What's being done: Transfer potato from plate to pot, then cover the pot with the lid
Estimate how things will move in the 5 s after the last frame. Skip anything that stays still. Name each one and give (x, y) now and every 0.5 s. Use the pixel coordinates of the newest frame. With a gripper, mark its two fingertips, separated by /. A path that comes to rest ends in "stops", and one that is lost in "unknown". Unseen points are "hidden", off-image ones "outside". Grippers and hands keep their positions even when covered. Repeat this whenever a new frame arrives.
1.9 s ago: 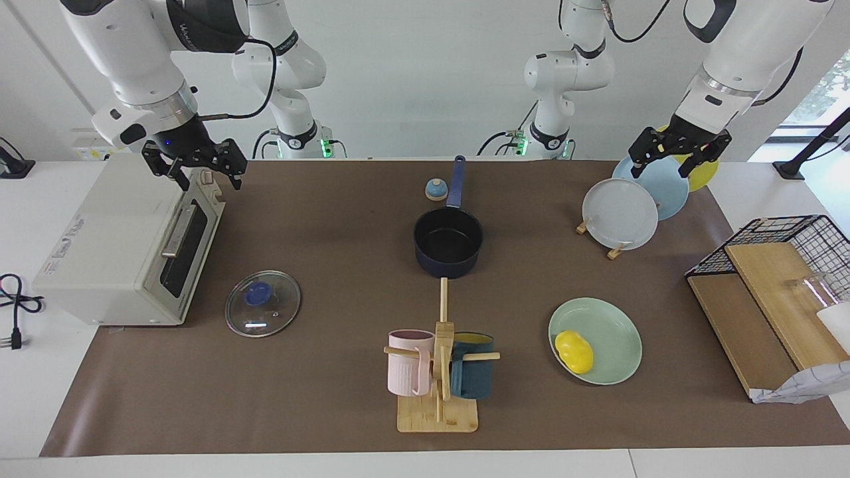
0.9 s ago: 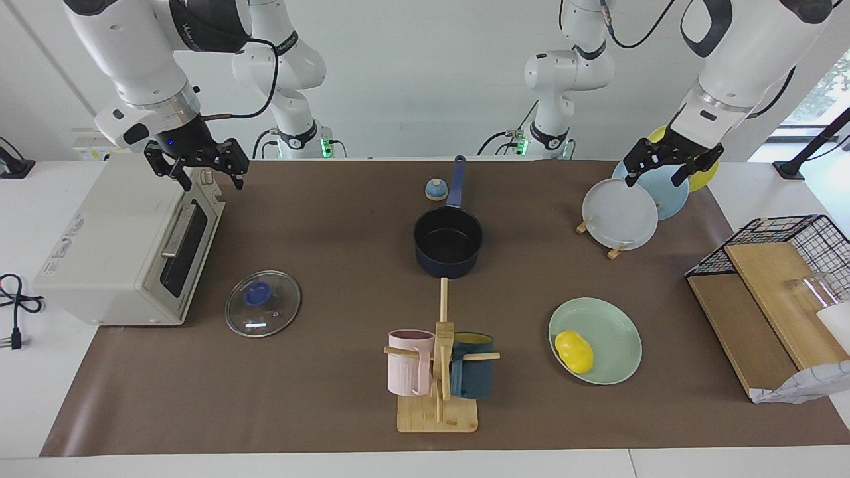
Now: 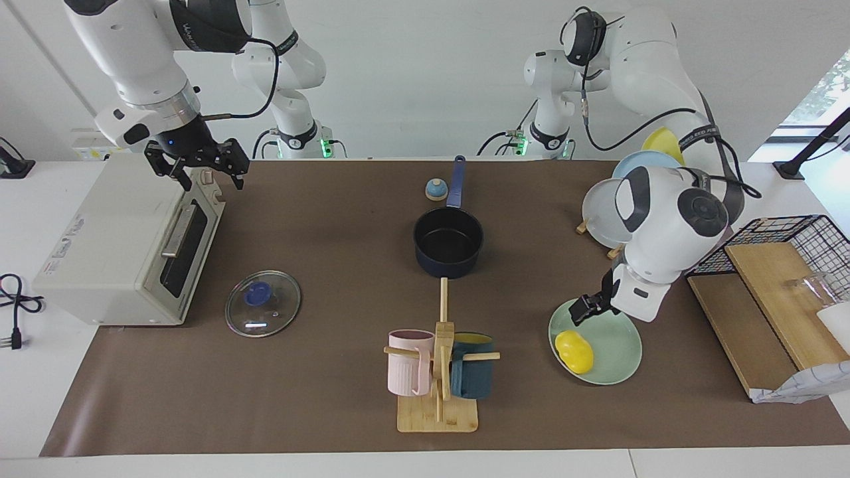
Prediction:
yellow potato: (574, 352) (574, 352) (574, 352) (575, 352) (581, 353) (588, 352) (594, 294) (516, 229) (459, 220) (454, 233) (453, 239)
robot's left gripper: (578, 324)/(613, 313) (576, 350)/(610, 338) (565, 355)/(600, 344) (565, 357)/(598, 347) (572, 357)/(594, 350) (576, 356)/(598, 349) (583, 297)/(607, 290) (504, 229)/(529, 223) (445, 223)/(467, 219) (441, 235)/(462, 231) (441, 243)/(462, 239)
robot's right gripper: (190, 188)/(239, 186) (190, 188)/(238, 187) (195, 199)/(244, 195) (224, 250)/(270, 245) (233, 281)/(276, 274) (235, 292)/(276, 283) (238, 300)/(278, 292) (237, 300)/(277, 293) stops

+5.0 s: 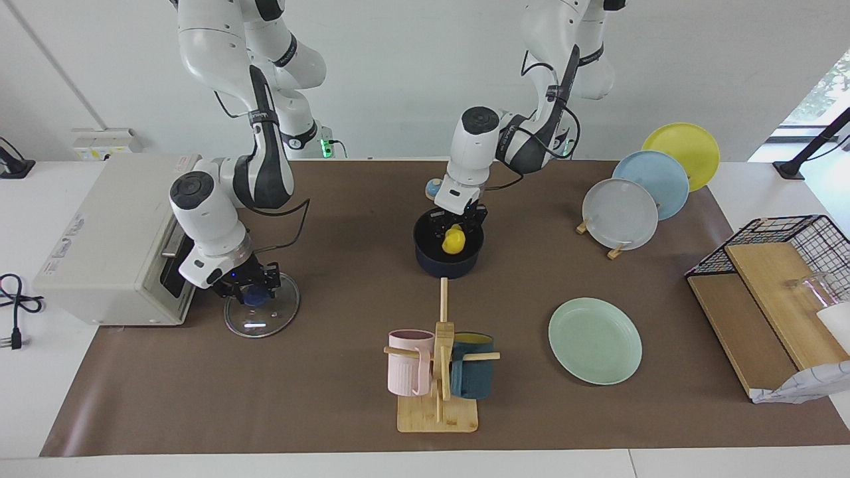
glass lid with blue knob: (260, 304) (259, 299) (276, 285) (285, 280) (350, 255) (415, 232) (451, 222) (451, 226) stops
robot's left gripper: (441, 243)/(461, 239) (439, 245)/(460, 242) (435, 246)/(461, 243) (452, 235)/(487, 231) (518, 215)/(558, 210) (606, 206)/(651, 205) (622, 188)/(667, 186) (633, 169)/(679, 166) (631, 180)/(676, 177) stops
robot's right gripper: (244, 301)/(271, 296) (242, 294)/(270, 288) (260, 281)/(289, 273) (272, 276)/(301, 269) (332, 249)/(361, 246) (410, 219)/(438, 218) (443, 215)/(469, 215) (441, 219)/(467, 220) stops

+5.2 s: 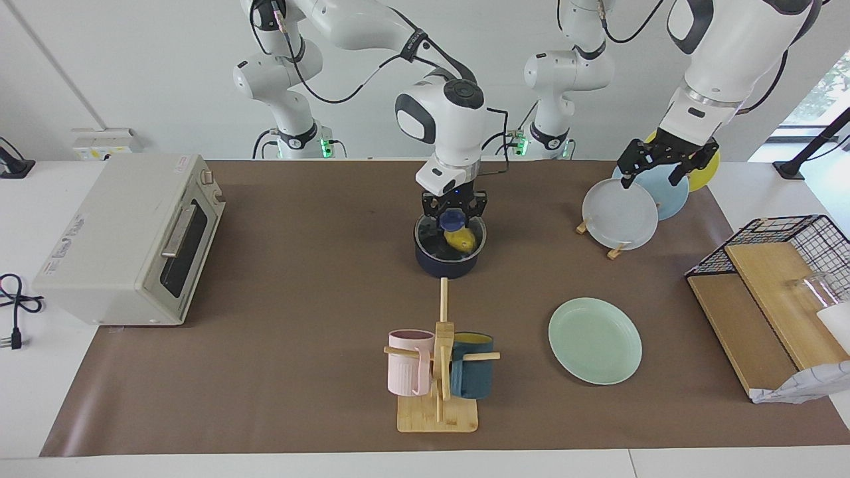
robot's right gripper: (439, 226)/(465, 226) (439, 227)/(465, 227) (438, 228)/(463, 228) (432, 226)/(469, 226) (414, 218)/(454, 219) (309, 186)/(356, 186) (234, 169)/(284, 168) (215, 171)/(265, 171) (199, 169)/(250, 168) (193, 168)/(243, 169) (181, 169)/(231, 169)

